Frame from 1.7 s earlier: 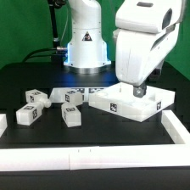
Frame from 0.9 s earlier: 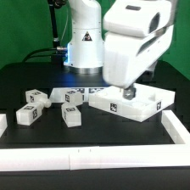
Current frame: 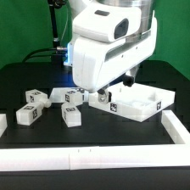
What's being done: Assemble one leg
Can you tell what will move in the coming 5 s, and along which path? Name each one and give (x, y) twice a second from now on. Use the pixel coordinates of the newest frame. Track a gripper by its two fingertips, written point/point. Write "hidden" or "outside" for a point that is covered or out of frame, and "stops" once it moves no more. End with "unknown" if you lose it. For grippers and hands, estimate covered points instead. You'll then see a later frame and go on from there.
white table leg: (71, 114) (71, 114) (71, 114) (71, 114) (71, 114) (69, 114) (61, 114) (55, 114) (53, 114) (54, 114) (55, 114)
gripper: (107, 101)/(126, 87) (74, 111)/(98, 99) (64, 111)/(90, 103) (54, 114)/(82, 107) (60, 122)/(87, 116) (60, 123)/(81, 119) (62, 122)/(75, 120) (45, 121)/(58, 119) (43, 122)/(61, 120) (54, 107)/(84, 103) (90, 97)/(118, 92)

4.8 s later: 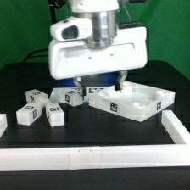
white square tabletop: (132, 100) (132, 100) (132, 100) (132, 100) (132, 100) (133, 99) (137, 91) (141, 83) (137, 85) (128, 91) (123, 103)
gripper: (83, 95)/(112, 91) (90, 97)/(117, 92) (103, 99)/(124, 93) (110, 105)/(131, 98) (105, 115)/(126, 108) (111, 113)/(120, 110) (115, 111)/(116, 111) (106, 91)/(108, 90) (103, 91)/(105, 90) (84, 98)/(86, 98) (84, 104)/(86, 104)

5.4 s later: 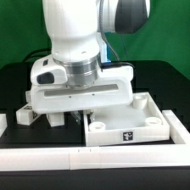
white square tabletop: (124, 120) (123, 119) (133, 129) stops
gripper: (84, 124)/(87, 124) (83, 127)/(86, 127) (91, 134)/(94, 134) (91, 136)/(94, 136) (73, 130)/(97, 129) (57, 114)/(90, 111) (46, 113)/(79, 108) (46, 111)/(78, 106) (43, 111)/(73, 105) (43, 114)/(72, 108) (39, 118)/(68, 113)

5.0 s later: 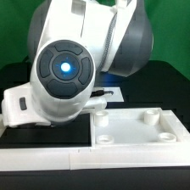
white table leg: (55, 114) hidden (64, 92) (74, 85) (88, 88) (119, 90) (149, 95) (161, 101) (165, 109) (172, 112) (169, 114)
gripper: (39, 118)/(68, 113) (41, 121)/(67, 116) (50, 117)/(62, 114) (61, 88)/(76, 86) (82, 84)/(96, 83) (111, 82)/(127, 81) (147, 84)/(163, 83) (151, 86)/(167, 85) (157, 98)/(173, 96) (166, 99)/(182, 97) (163, 101)/(178, 100)

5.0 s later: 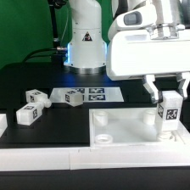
white table leg: (169, 114) (167, 120) (166, 119) (166, 119) (166, 119) (167, 119) (167, 119) (168, 121) (170, 121) stops
gripper: (163, 101)/(178, 100) (161, 108)/(176, 107) (158, 109)/(178, 108) (154, 110)/(188, 106) (151, 112)/(186, 108) (161, 111)/(178, 110) (160, 110)/(175, 112) (160, 109)/(170, 113) (157, 109)/outside (152, 112)/outside (161, 115)/(187, 113)

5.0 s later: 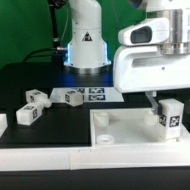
gripper: (161, 115)/(187, 113) (161, 114)/(179, 115) (160, 111)/(172, 116) (152, 111)/(182, 116) (148, 114)/(186, 114) (156, 118)/(186, 114) (162, 116)/(179, 116) (168, 115)/(179, 119) (155, 115)/(184, 121) (148, 118)/(185, 117) (154, 121)/(185, 115)

